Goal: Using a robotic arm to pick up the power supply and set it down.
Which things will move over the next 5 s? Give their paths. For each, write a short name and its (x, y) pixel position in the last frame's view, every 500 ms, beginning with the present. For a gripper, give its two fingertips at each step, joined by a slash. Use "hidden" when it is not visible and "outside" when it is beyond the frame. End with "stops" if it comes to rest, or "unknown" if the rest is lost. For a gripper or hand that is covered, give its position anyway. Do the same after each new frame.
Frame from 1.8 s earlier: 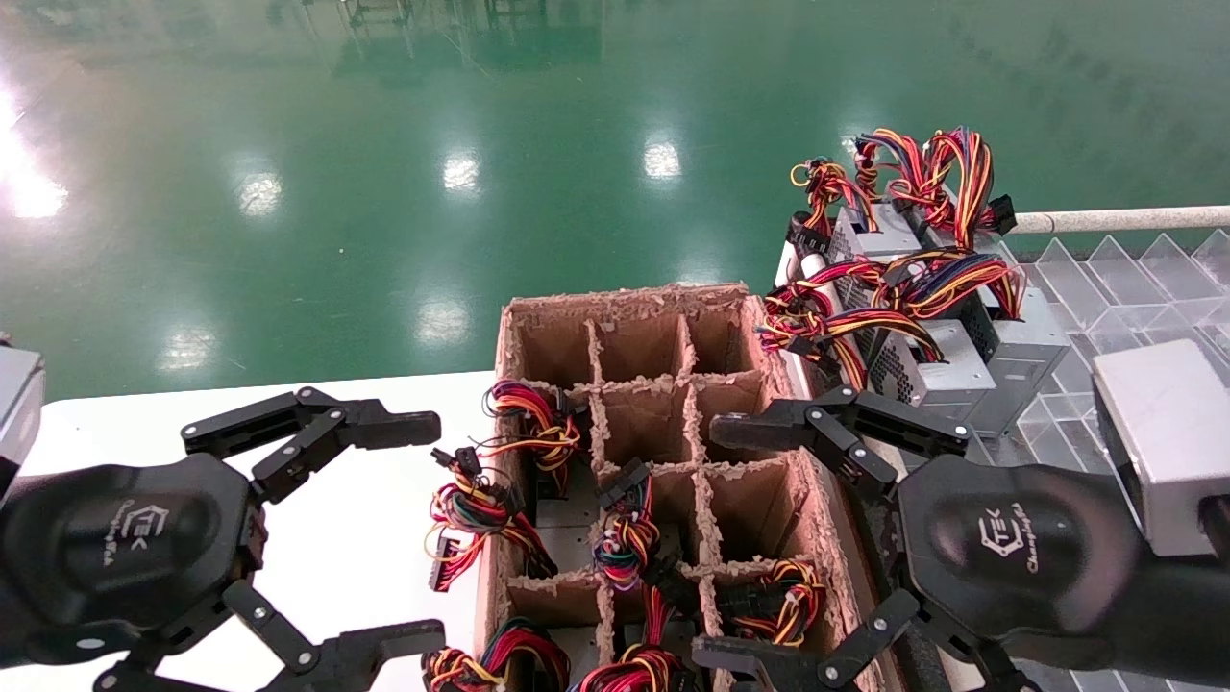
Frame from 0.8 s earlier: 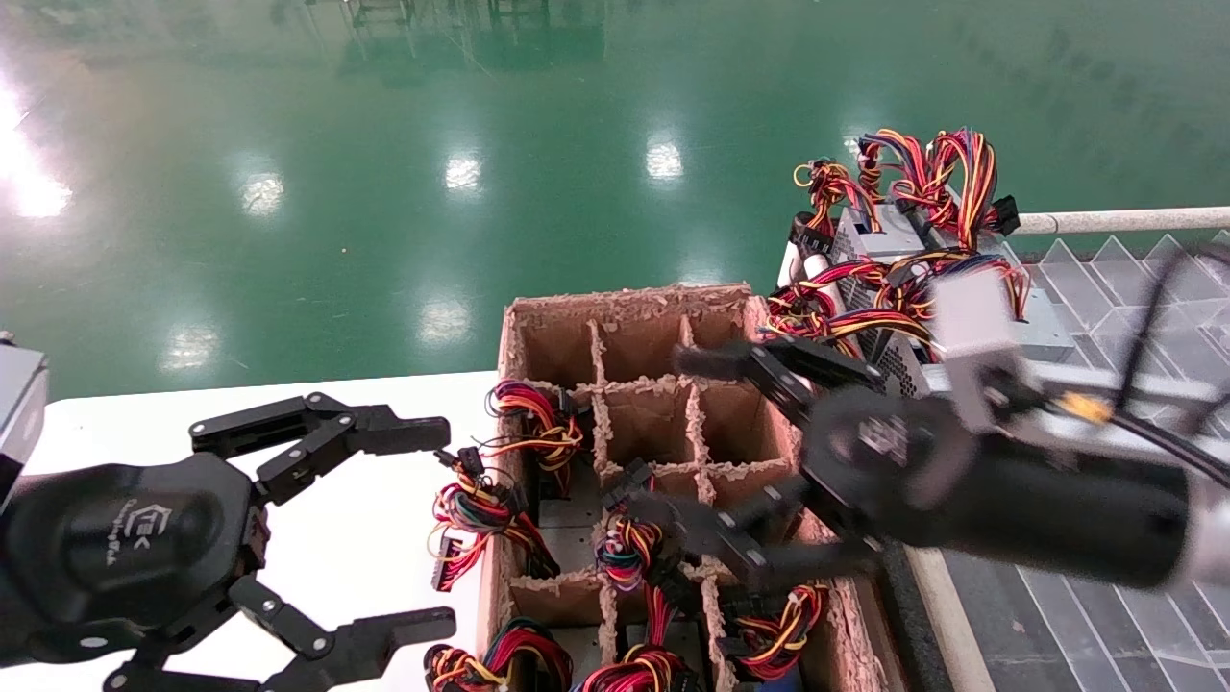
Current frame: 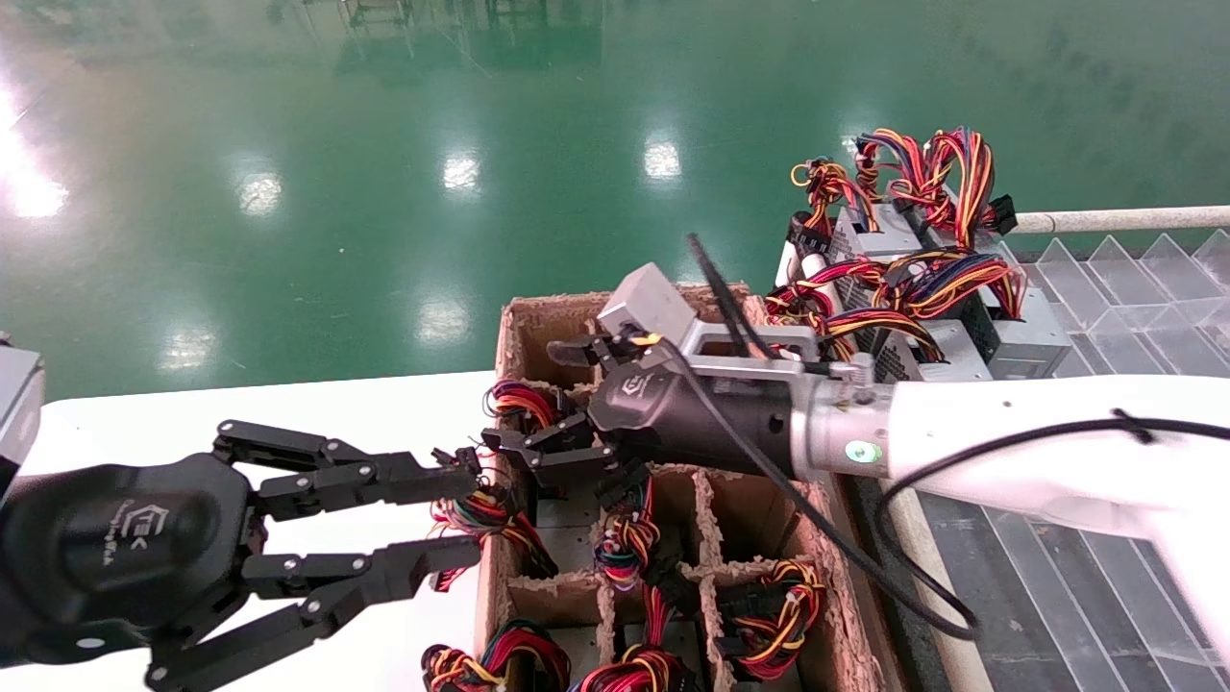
grey power supply with coloured cables: (557, 467) (557, 467) (557, 467) (557, 467) (559, 463) (567, 420) (611, 341) (752, 281) (879, 304) (964, 366) (1015, 406)
robot's left gripper: (474, 563)/(471, 481) (478, 530)/(478, 509) stops
robot's right gripper: (510, 440)/(558, 370) (502, 446)/(543, 387) (505, 440)/(531, 403) (509, 430)/(517, 418) (507, 399)/(510, 395) (523, 294)/(525, 290) (610, 141)/(614, 136) (811, 4)/outside (1044, 13)/(1048, 5) (1154, 138)/(1159, 130) (1150, 200)/(1154, 194)

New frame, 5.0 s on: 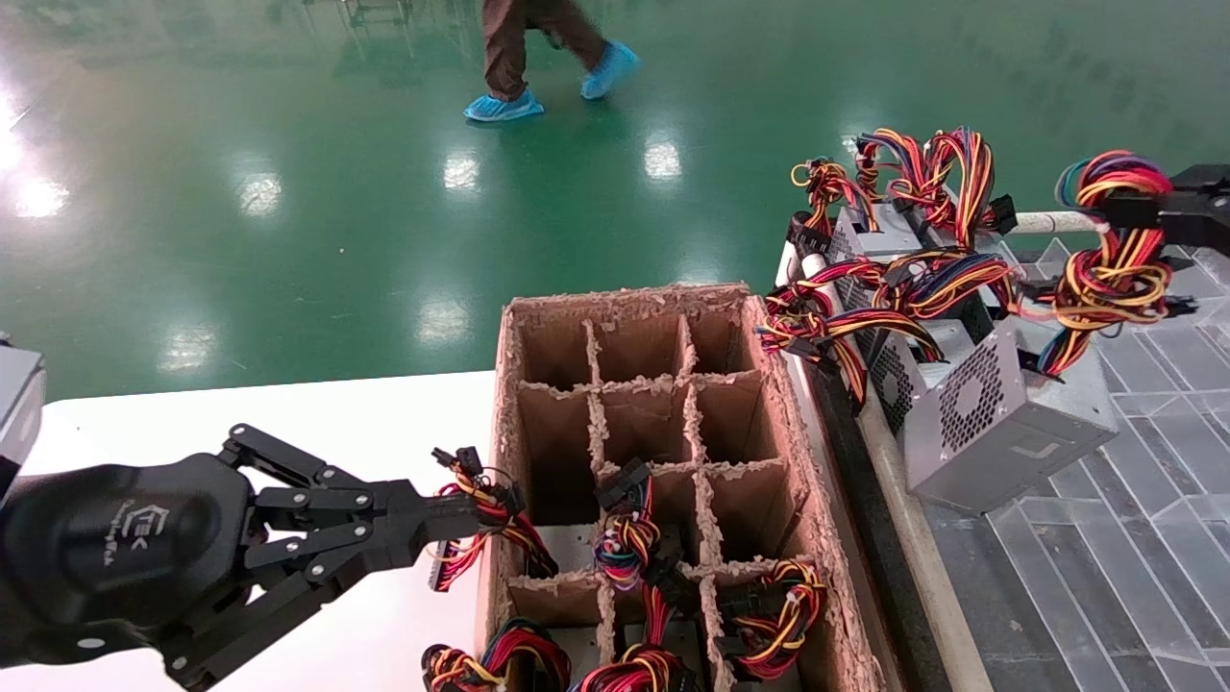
grey power supply with coloured cables: (1015, 406) (1005, 415) (980, 436) (967, 452) stops
robot's left gripper: (478, 525)/(478, 515) (478, 525)/(478, 515) (478, 525)/(478, 515) (478, 525)/(478, 515) (478, 525)/(478, 515) (478, 525)/(478, 515) (478, 525)/(478, 515) (478, 526)/(478, 513) (476, 551)/(474, 490) (461, 600)/(458, 455) (443, 632)/(441, 436)
robot's right gripper: (1150, 200)/(1154, 194) (1098, 226)/(1102, 221) (1035, 270)/(1039, 266) (994, 314)/(997, 310) (989, 322)/(993, 317) (960, 344)/(976, 318) (914, 372)/(943, 299) (859, 446)/(886, 337) (807, 515)/(825, 385) (763, 589)/(773, 434) (735, 653)/(739, 473)

